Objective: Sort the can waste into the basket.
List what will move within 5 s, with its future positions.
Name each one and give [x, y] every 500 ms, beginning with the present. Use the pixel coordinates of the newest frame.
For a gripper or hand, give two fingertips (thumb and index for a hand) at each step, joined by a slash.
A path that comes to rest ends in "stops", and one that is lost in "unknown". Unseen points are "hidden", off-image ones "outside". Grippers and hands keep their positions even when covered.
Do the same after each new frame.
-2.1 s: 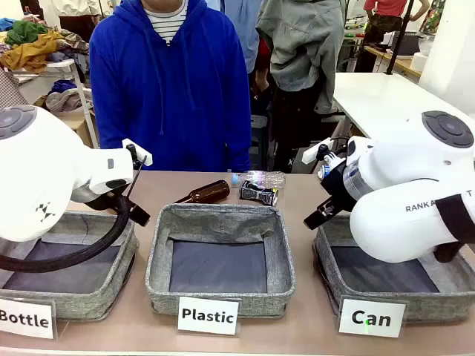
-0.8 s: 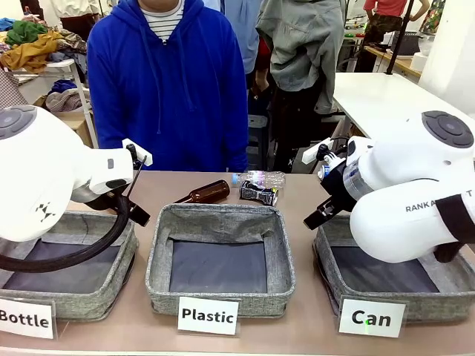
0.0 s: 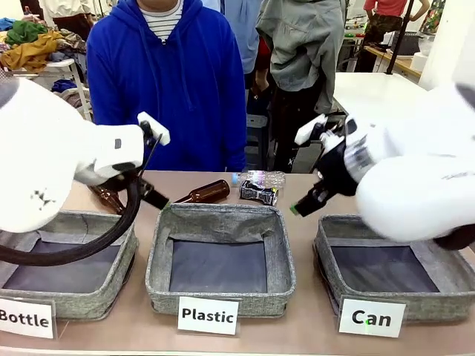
brown glass bottle: [203, 194] [203, 194] [203, 194] [203, 194] [203, 195] [201, 196] [167, 195] [114, 202] [78, 238] [76, 251] [76, 251]
hand on the right: outside outside outside [210, 163]/[215, 169] [201, 175]/[208, 184] [199, 184]/[207, 199] [171, 184]/[177, 204] [124, 191]/[126, 214] [78, 228]/[76, 250] [83, 224]/[80, 241] [123, 141]/[117, 145]
robot's left gripper: [171, 202]/[146, 181] [122, 105]/[102, 86] outside outside outside outside outside outside outside outside outside
robot's right gripper: [314, 187]/[291, 208] [387, 135]/[385, 139] outside outside outside outside/[469, 138] [424, 128]/[404, 145] [420, 131]/[400, 152] [392, 120]/[386, 144] [361, 126]/[366, 145] [342, 152]/[348, 169]

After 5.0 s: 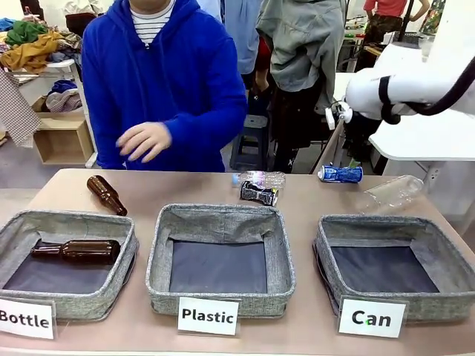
blue can: [340, 174] [340, 174] [340, 174] [343, 170] [355, 154] [376, 152] [427, 213] [427, 227] [421, 264] [420, 271] [420, 271]
large clear plastic bottle: [390, 195] [390, 195] [390, 195] [390, 195] [390, 195] [390, 195] [390, 195] [390, 195] [390, 195] [390, 195] [382, 190]
hand on the right: [123, 141]/[117, 145] [191, 164]/[196, 167] outside outside outside outside [228, 152]/[232, 156] [273, 147]/[282, 155] [334, 181]/[359, 182] [348, 199]/[388, 202] [346, 200]/[382, 198]
robot's left gripper: outside outside [27, 234]/[50, 251] stops
robot's right gripper: [342, 152]/[348, 169] [338, 160]/[343, 176] [338, 165]/[343, 181] [340, 173]/[343, 184] [343, 170]/[345, 177] [382, 148]/[385, 152] [427, 211]/[440, 223] [424, 225]/[444, 244] [421, 213]/[447, 237] [415, 200]/[444, 229] [407, 144]/[429, 162]

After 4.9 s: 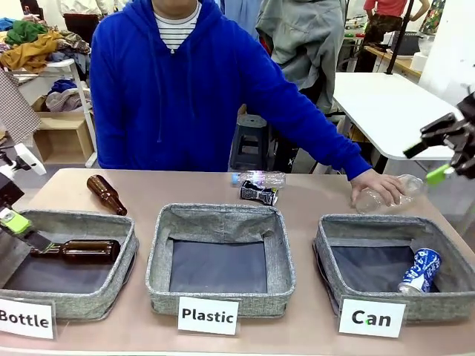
large clear plastic bottle: [390, 194] [350, 174] [278, 168] [257, 210] [236, 252] [223, 277] stops
hand on the left: outside outside outside outside outside outside outside outside outside [143, 159]/[140, 168] [127, 166]/[112, 178]
hand on the right: [353, 205]/[391, 205] [315, 182]/[344, 173] [231, 163]/[248, 149] [209, 174]/[222, 168] [187, 185]/[195, 186] [181, 181]/[186, 186] [198, 152]/[202, 158] outside outside outside outside
robot's right gripper: [405, 155]/[426, 176] [401, 158]/[419, 162] [400, 172]/[415, 175] [399, 170]/[414, 173] [399, 170]/[414, 173] [384, 156]/[391, 163] [322, 137]/[312, 147] [298, 152]/[288, 165] [295, 154]/[285, 167] [281, 167]/[269, 180] [274, 185]/[262, 196]

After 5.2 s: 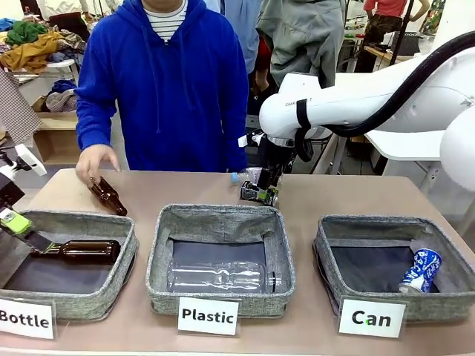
brown glass bottle: [106, 194] [106, 194] [106, 194] [107, 193] [101, 172] [94, 165] [79, 204] [65, 246] [58, 262] [55, 271] [53, 280]
black can: [258, 194] [258, 194] [258, 194] [260, 193] [288, 177] [344, 179] [371, 207] [384, 237] [380, 264] stops
hand on the left: [119, 170]/[97, 182] [119, 183]/[98, 193] [119, 196]/[98, 204] [119, 197]/[98, 205] [114, 168]/[98, 182] [104, 157]/[90, 176] [90, 196]/[73, 218] [77, 238]/[56, 262] [69, 254]/[48, 277] [97, 198]/[87, 213] [125, 142]/[126, 149]
robot's left gripper: [26, 232]/[50, 249] [26, 232]/[50, 249] [26, 232]/[50, 249] [26, 232]/[50, 249] [26, 232]/[50, 249] [26, 232]/[50, 249] outside/[7, 230] outside outside outside [31, 225]/[61, 237]
robot's right gripper: [270, 188]/[258, 199] [266, 193]/[253, 204] [265, 200]/[258, 206] [266, 202]/[261, 207] [285, 187]/[282, 193] [353, 178]/[360, 184] [380, 231]/[392, 241] [389, 235]/[400, 245] [385, 233]/[402, 250] [364, 221]/[385, 244] [340, 182]/[366, 199]

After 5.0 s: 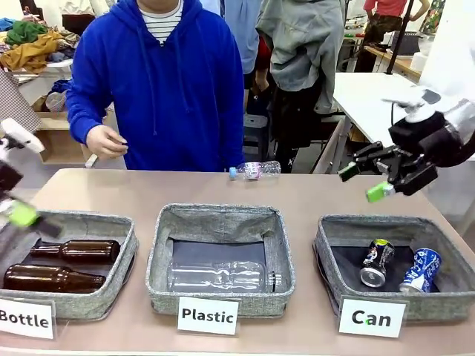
small plastic bottle with blue cap: [255, 171] [255, 171] [255, 171] [256, 171] [254, 171] [244, 177] [223, 196] [222, 251] stops
hand on the right: outside outside outside [232, 166]/[242, 169] [245, 164]/[257, 178] [239, 168]/[250, 185] [221, 183]/[228, 208] [190, 208]/[219, 231] [214, 183]/[230, 194] [232, 162]/[238, 164] outside
robot's left gripper: [31, 225]/[61, 237] [83, 165]/[97, 186] [83, 170]/[99, 191] stops
robot's right gripper: [340, 182]/[366, 199] [343, 157]/[376, 160] [340, 163]/[372, 170] stops

